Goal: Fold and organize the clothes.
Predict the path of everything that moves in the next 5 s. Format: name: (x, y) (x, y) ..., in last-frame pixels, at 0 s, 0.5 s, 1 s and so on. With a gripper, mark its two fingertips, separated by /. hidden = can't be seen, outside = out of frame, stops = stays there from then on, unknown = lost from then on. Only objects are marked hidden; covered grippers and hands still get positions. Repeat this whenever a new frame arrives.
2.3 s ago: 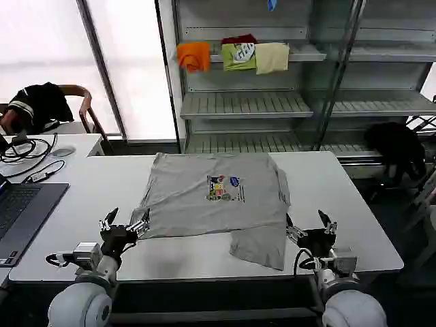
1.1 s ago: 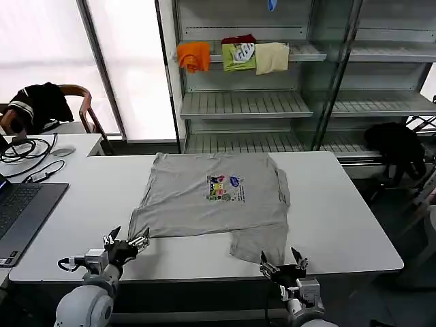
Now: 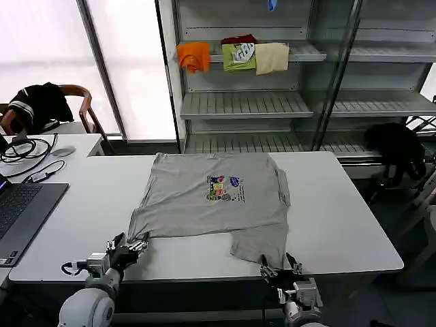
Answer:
gray printed T-shirt: (217, 200) (217, 200) (215, 201) (214, 196) (213, 189) (213, 182) stops
robot's left gripper: (135, 234)/(137, 234) (139, 237)/(140, 237) (138, 235)/(138, 235) (135, 216)/(136, 216) (138, 199)/(139, 199) (141, 185)/(141, 185) (147, 182)/(148, 182) (148, 180)/(149, 180) (138, 182)/(159, 182) (137, 184)/(158, 184) (133, 192)/(155, 192)
robot's right gripper: (275, 253)/(276, 253) (275, 253)/(275, 253) (278, 246)/(278, 246) (284, 217)/(284, 217) (281, 188)/(281, 188) (274, 167)/(274, 167) (269, 167)/(269, 167) (264, 167)/(264, 167) (253, 163)/(273, 164) (259, 165)/(279, 168) (270, 176)/(291, 177)

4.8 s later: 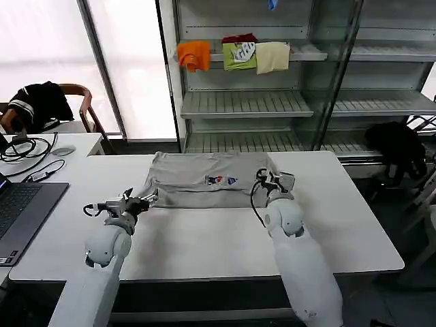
gray printed T-shirt: (213, 181) (213, 181) (213, 181) (213, 181) (213, 181) (214, 183) (216, 186) (222, 196) (227, 212) (227, 215) (227, 219)
robot's left gripper: (134, 188)/(156, 189) (132, 193)/(154, 194) (130, 194)/(151, 194) (129, 195)/(150, 195) (140, 198)/(142, 198) (143, 203)/(144, 203) (142, 208)/(142, 208) (142, 214)/(143, 214) (144, 232)/(145, 232) (132, 244)/(158, 245) (134, 235)/(162, 237)
robot's right gripper: (265, 171)/(286, 173) (275, 185)/(297, 186) (276, 192)/(298, 192) (274, 196)/(295, 196) (278, 200)/(287, 200) (282, 205)/(282, 205) (286, 206)/(286, 206) (295, 211)/(295, 211) (305, 230)/(305, 230) (295, 243)/(322, 243) (311, 225)/(340, 226)

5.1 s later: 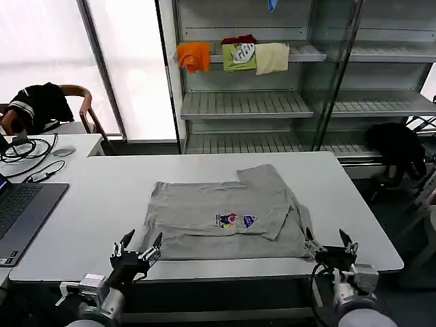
robot's left gripper: (133, 229)/(160, 232) (136, 200)/(163, 205) (153, 169)/(176, 174) (154, 161)/(174, 164) (156, 172)/(175, 174) (153, 179)/(172, 180) (163, 185)/(163, 185) (164, 188)/(165, 188) (167, 184)/(167, 184) (165, 177)/(165, 177) (160, 182)/(161, 182)
robot's right gripper: (314, 218)/(343, 220) (315, 178)/(343, 179) (293, 144)/(316, 143) (276, 144)/(296, 142) (267, 157)/(285, 156) (261, 164)/(279, 162) (269, 169)/(269, 169) (272, 173)/(272, 173) (271, 170)/(271, 170) (274, 157)/(274, 157) (280, 159)/(280, 159)

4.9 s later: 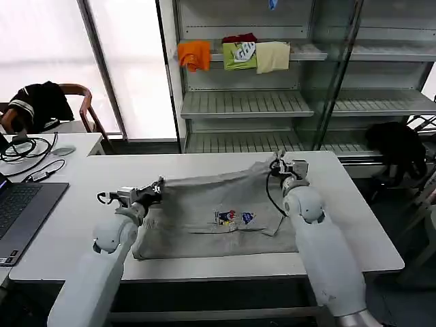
gray printed T-shirt: (225, 215) (227, 220) (228, 230) (230, 232) (230, 232) (230, 232) (230, 232) (230, 232) (226, 231) (223, 230) (197, 228)
robot's left gripper: (161, 180)/(161, 180) (160, 193)/(161, 193) (164, 210)/(165, 210) (155, 213)/(176, 218) (153, 208)/(175, 213) (144, 205)/(168, 208) (145, 215)/(168, 215) (155, 221)/(163, 221) (158, 225)/(159, 225) (155, 225)/(155, 225) (137, 225)/(137, 225)
robot's right gripper: (279, 157)/(279, 157) (287, 176)/(287, 176) (297, 207)/(297, 207) (287, 222)/(308, 222) (292, 219)/(316, 220) (310, 207)/(337, 208) (316, 204)/(343, 206) (318, 205)/(346, 207) (319, 207)/(347, 208) (316, 207)/(344, 208) (313, 207)/(340, 208)

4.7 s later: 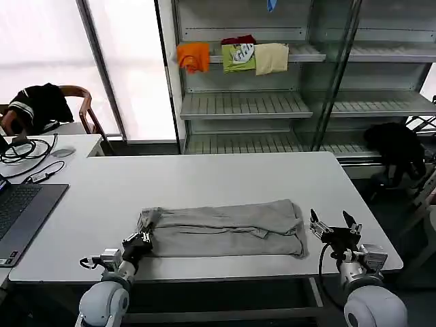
gray printed T-shirt: (222, 230) (180, 226) (157, 223) (146, 220) (162, 219) (178, 219) (183, 219) stops
robot's left gripper: (151, 226)/(151, 226) (119, 223)/(119, 223) (68, 220)/(69, 220) (92, 196)/(92, 196) (150, 197)/(150, 197) (209, 197)/(209, 197) (209, 197)/(230, 207) (212, 180)/(235, 187) (161, 179)/(184, 182) (132, 195)/(155, 195) (132, 207)/(154, 206)
robot's right gripper: (315, 207)/(342, 208) (310, 208)/(337, 209) (305, 210)/(331, 210) (308, 212)/(334, 213) (312, 218)/(339, 220) (316, 230)/(343, 233) (312, 231)/(338, 233) (302, 227)/(327, 227) (290, 222)/(315, 221) stops

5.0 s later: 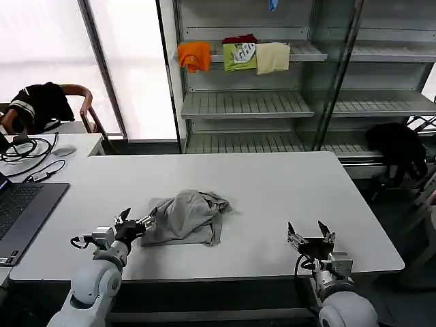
gray printed T-shirt: (184, 219) (184, 219) (185, 219) (174, 221) (92, 201) (84, 198) (106, 204) (150, 209) (187, 210) (201, 208) (202, 208)
robot's left gripper: (132, 207)/(154, 206) (140, 213)/(160, 212) (153, 217)/(153, 217) (146, 216)/(147, 216) (74, 180)/(74, 180) (73, 167)/(73, 167) (111, 183)/(111, 183) (175, 201)/(175, 202) (215, 199)/(236, 205) (232, 184)/(254, 187) (195, 174)/(218, 176)
robot's right gripper: (292, 220)/(317, 219) (293, 220)/(318, 219) (295, 220)/(320, 219) (295, 216)/(320, 216) (288, 215)/(313, 214) (289, 219)/(314, 219) (292, 223)/(317, 223) (295, 222)/(320, 221) (291, 220)/(316, 219) (279, 217)/(303, 217) (245, 212)/(267, 214)

